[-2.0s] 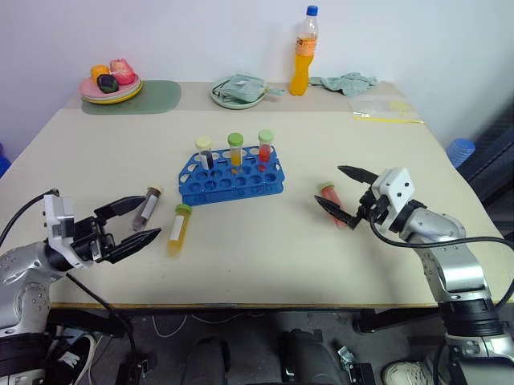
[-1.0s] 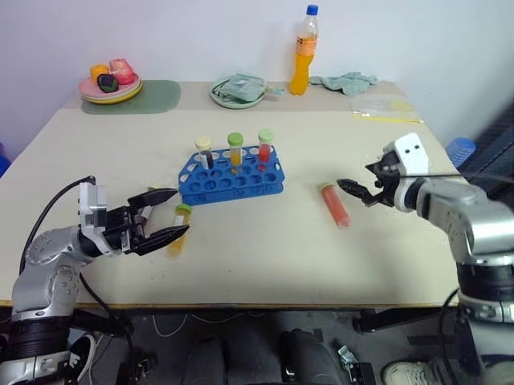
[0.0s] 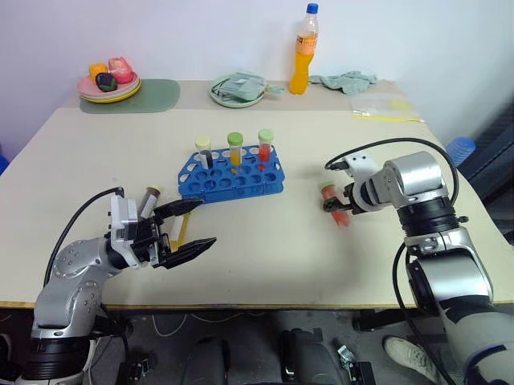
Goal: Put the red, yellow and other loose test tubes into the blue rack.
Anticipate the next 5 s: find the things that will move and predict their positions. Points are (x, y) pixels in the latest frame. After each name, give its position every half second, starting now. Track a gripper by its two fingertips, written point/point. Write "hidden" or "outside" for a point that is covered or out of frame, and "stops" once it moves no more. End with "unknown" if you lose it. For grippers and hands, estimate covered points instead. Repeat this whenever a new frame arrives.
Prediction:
red test tube with light green cap: (335, 205) (324, 190) (292, 171) (261, 164) (259, 153) (263, 147) stops
left gripper: (204, 201)/(217, 238) (206, 199)/(221, 236) (195, 200)/(208, 236) (183, 200)/(194, 237) (180, 198)/(191, 235) (185, 195)/(197, 233) (191, 190)/(205, 227) (191, 189)/(206, 227) (189, 192)/(203, 229) (187, 193)/(202, 230) (190, 190)/(205, 228)
right gripper: (341, 202)/(324, 206) (329, 188)/(315, 192) (299, 170)/(284, 175) (270, 161)/(253, 168) (266, 149)/(250, 155) (270, 143)/(254, 148) (264, 146)/(248, 152) (267, 146)/(251, 152) (264, 145)/(249, 151) (271, 141)/(243, 156) (273, 137)/(245, 155)

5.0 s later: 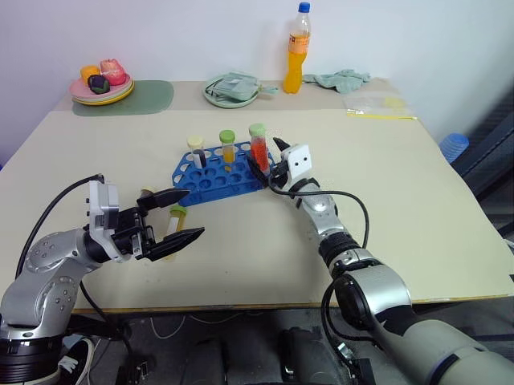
red test tube with light green cap: (259, 149) (259, 149) (259, 149) (260, 149) (263, 149) (262, 150) (267, 151) (267, 154) (267, 165) stops
left gripper: (190, 190)/(205, 228) (193, 190)/(207, 227) (195, 195)/(209, 232) (193, 198)/(206, 234) (193, 197)/(207, 233) (196, 191)/(212, 227) (198, 185)/(215, 221) (199, 188)/(214, 224) (198, 188)/(214, 224) (156, 178)/(185, 197) (157, 190)/(187, 205)
right gripper: (273, 137)/(245, 155) (272, 144)/(248, 162) (274, 144)/(249, 156) (275, 140)/(248, 145) (271, 139)/(253, 141) (272, 138)/(254, 141) (278, 139)/(260, 142) (275, 142)/(259, 148) (279, 153)/(255, 172) (310, 176)/(297, 209) (302, 178)/(293, 213)

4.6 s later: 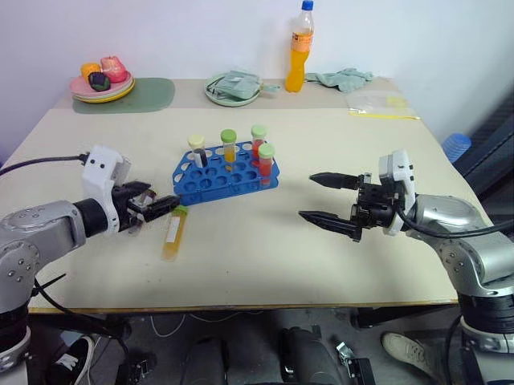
red test tube with light green cap: (265, 165) (268, 165) (271, 164) (272, 164) (272, 164) (276, 165) (279, 165) (280, 165) (279, 165) (276, 165) (275, 164)
yellow test tube with green cap: (174, 233) (176, 231) (178, 229) (179, 227) (180, 209) (214, 163) (244, 157) (252, 162) (251, 165) (246, 169) (245, 169)
dark test tube with cream cap: (141, 209) (144, 207) (146, 205) (147, 205) (147, 205) (152, 204) (154, 204) (154, 204) (154, 204) (151, 205) (150, 205)
left gripper: (151, 185)/(181, 198) (159, 191)/(188, 207) (167, 197)/(194, 215) (172, 218)/(190, 225) (177, 205)/(189, 209) (209, 157)/(224, 165) (239, 147)/(252, 158) (249, 154)/(260, 165) (247, 153)/(264, 168) (208, 154)/(235, 177) (150, 172)/(175, 191)
right gripper: (308, 177)/(299, 212) (301, 178)/(291, 214) (293, 178)/(284, 216) (296, 179)/(285, 216) (299, 176)/(287, 213) (308, 171)/(292, 205) (319, 170)/(301, 201) (325, 167)/(305, 198) (327, 164)/(306, 194) (327, 163)/(307, 193) (322, 164)/(303, 195)

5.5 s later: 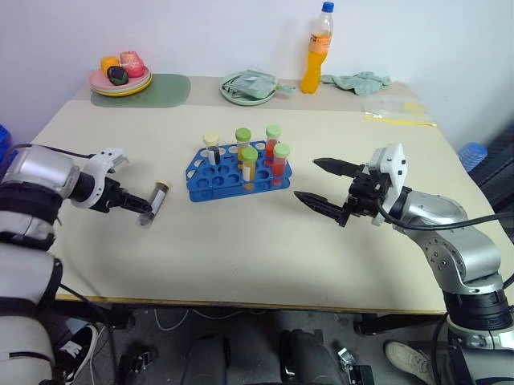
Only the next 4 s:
dark test tube with cream cap: (154, 204) (149, 205) (165, 187) (188, 164) (206, 155) (218, 164) (216, 165) (217, 170) (216, 175)
left gripper: (131, 200)/(152, 210) (145, 201)/(161, 207) (162, 183)/(175, 188) (183, 159)/(198, 164) (200, 150)/(216, 156) (211, 161)/(227, 168) (210, 163)/(225, 168) (201, 172)/(216, 184) (182, 183)/(198, 207)
right gripper: (312, 160)/(294, 192) (314, 164)/(295, 195) (315, 167)/(297, 199) (316, 170)/(300, 202) (318, 172)/(302, 205) (322, 172)/(304, 204) (323, 168)/(305, 200) (324, 170)/(306, 201) (325, 175)/(307, 207)

